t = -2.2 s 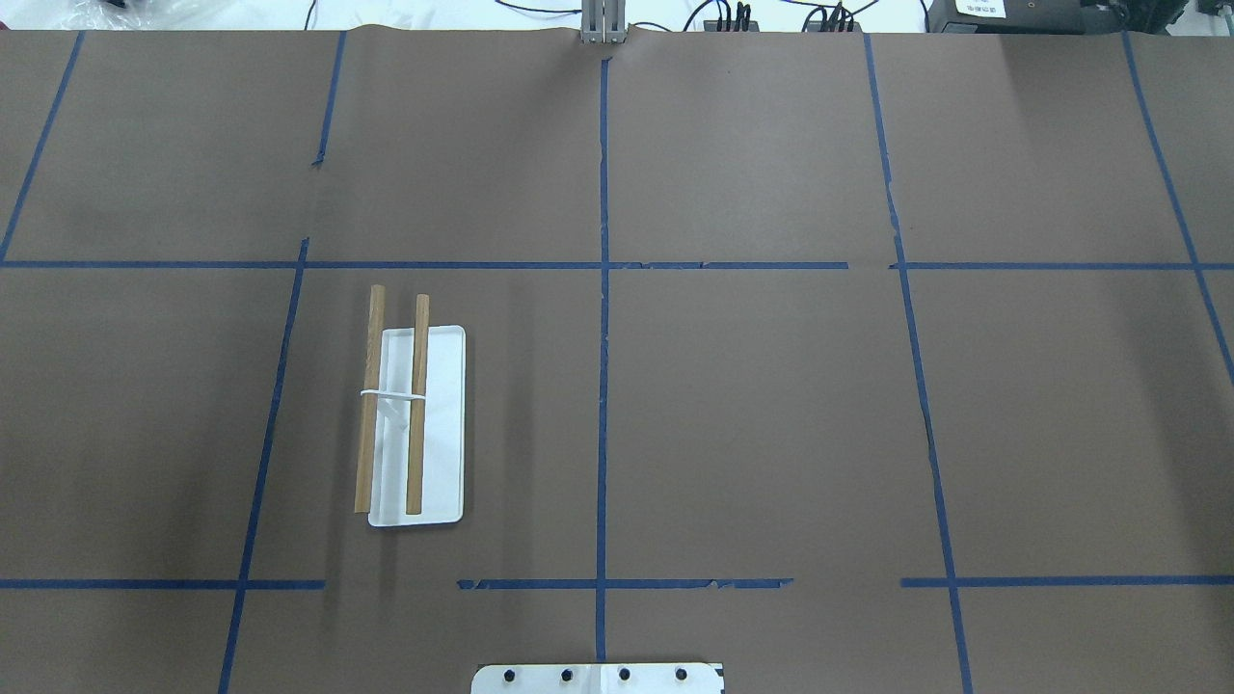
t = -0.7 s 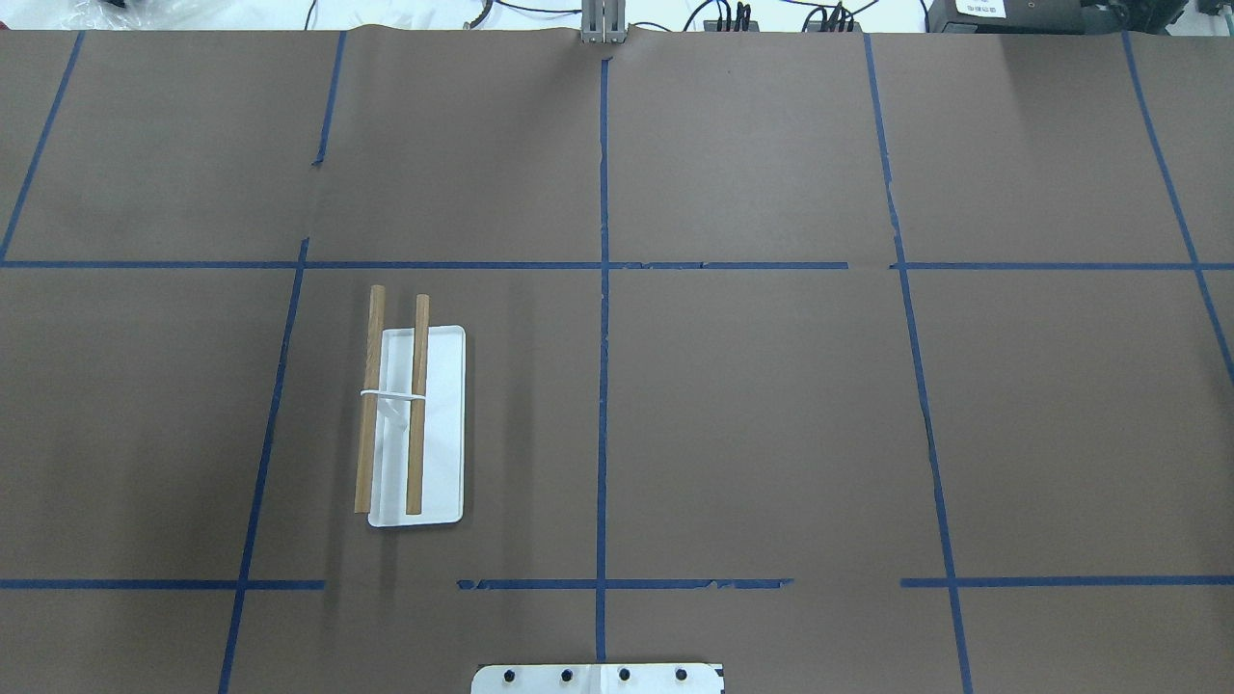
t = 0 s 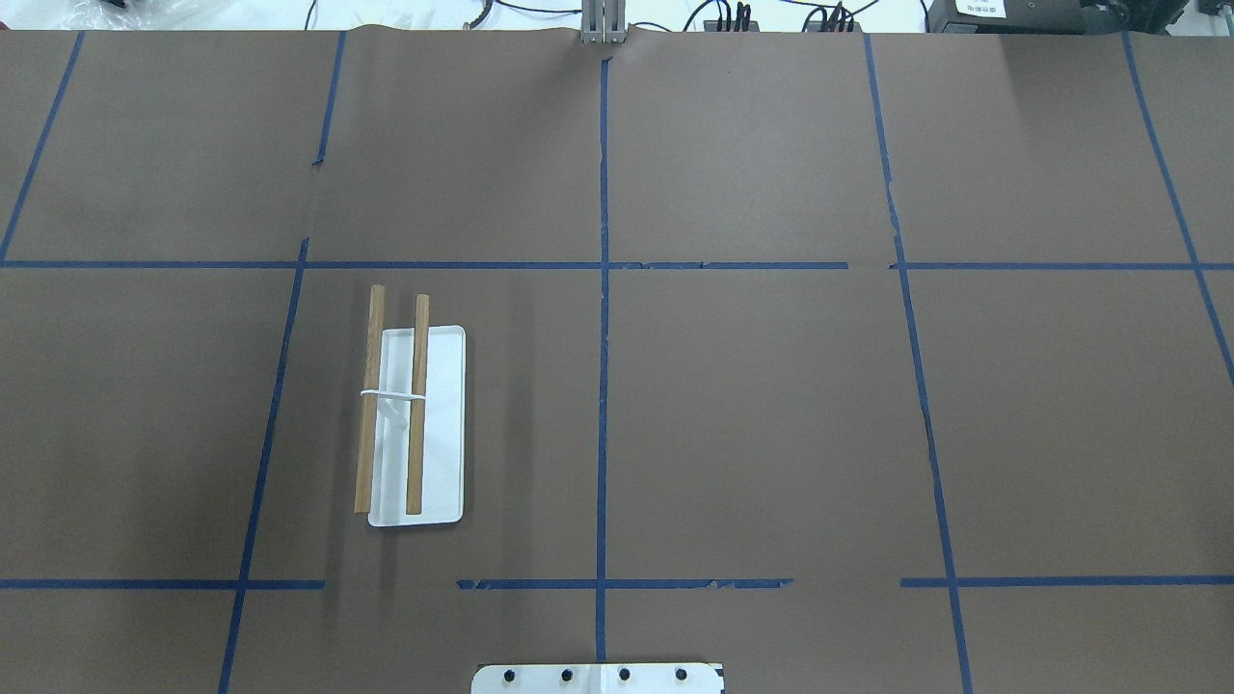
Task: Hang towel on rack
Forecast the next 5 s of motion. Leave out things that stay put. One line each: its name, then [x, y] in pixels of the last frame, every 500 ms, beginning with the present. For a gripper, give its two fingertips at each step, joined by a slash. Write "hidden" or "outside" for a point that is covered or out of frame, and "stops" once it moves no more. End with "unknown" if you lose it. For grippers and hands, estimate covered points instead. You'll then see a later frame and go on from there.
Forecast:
purple towel: hidden hidden hidden hidden hidden [1205, 162] [1129, 143] [981, 107] [832, 142] [683, 224] [626, 255]
robot's left gripper: outside outside outside outside outside outside outside [21, 120]/[85, 122] [292, 158]/[351, 132] [417, 189]/[476, 141] [514, 203]/[574, 146]
robot's right gripper: outside outside outside outside outside outside [1172, 69]/[1175, 69] [942, 44]/[945, 43] [746, 122]/[749, 121] [652, 203]/[655, 202] [632, 222]/[635, 220]

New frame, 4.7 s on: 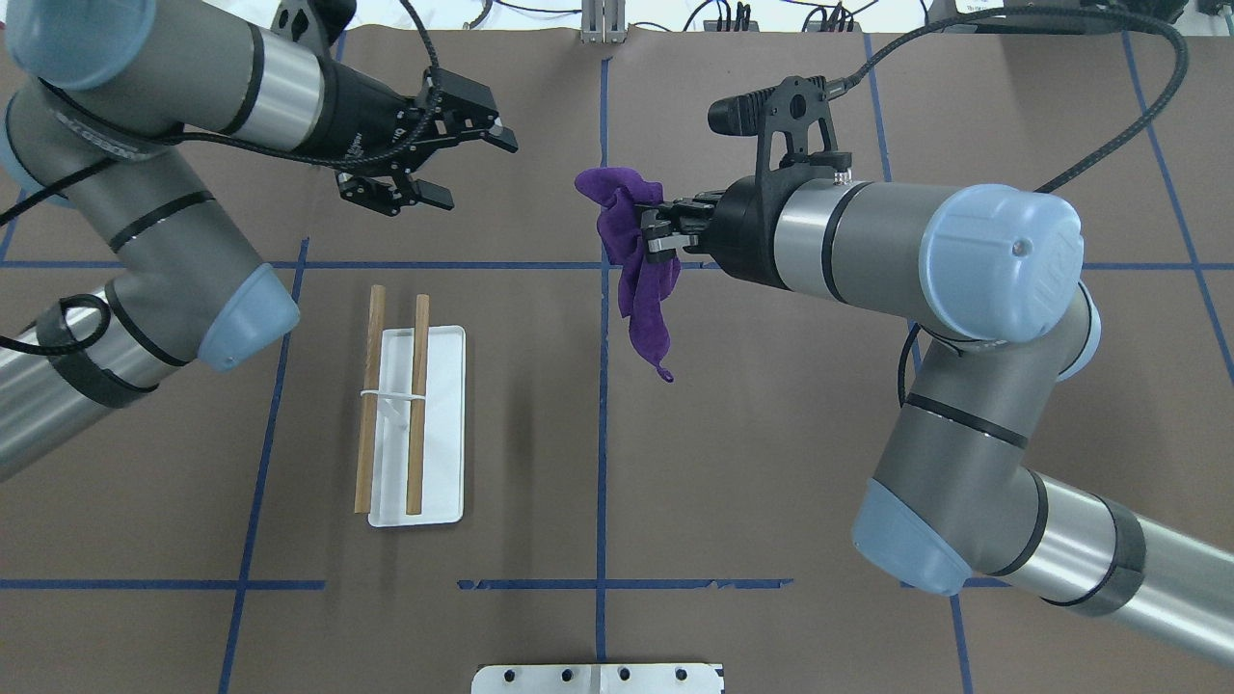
purple towel: [634, 251] [624, 257] [619, 259] [622, 261] [626, 267] [603, 255] [603, 268] [578, 277] [540, 337] [454, 362] [403, 365]
robot's left gripper: [453, 198]/[513, 146] [527, 202]/[587, 143] [547, 212]/[607, 155] [566, 215]/[616, 169] [597, 194]/[599, 193] [612, 186]/[614, 184] [614, 175]/[616, 173] [576, 192]/[578, 190] [526, 243]/[528, 241] [392, 303]/[394, 301] [270, 346]/[272, 344]
robot's right gripper: [642, 213]/[646, 212] [629, 224]/[633, 222] [625, 223]/[629, 221] [625, 224]/[629, 222] [626, 229]/[630, 228] [648, 273]/[687, 258] [855, 298]/[922, 279] [1021, 266]/[1099, 259] [1138, 284]/[1226, 265] [1214, 283]/outside outside

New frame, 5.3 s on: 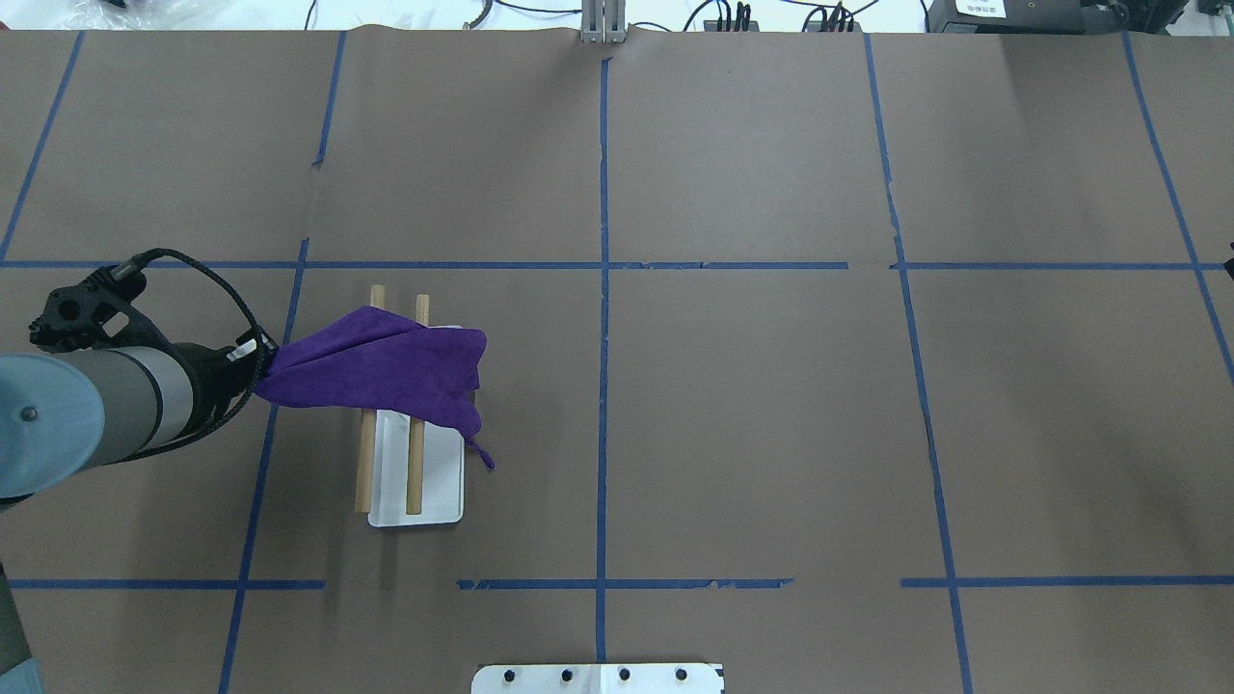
robot's left gripper: [259, 373]/[261, 371] [243, 397]/[283, 377] [121, 340]/[211, 328] outside/[0, 243] outside outside outside outside stops

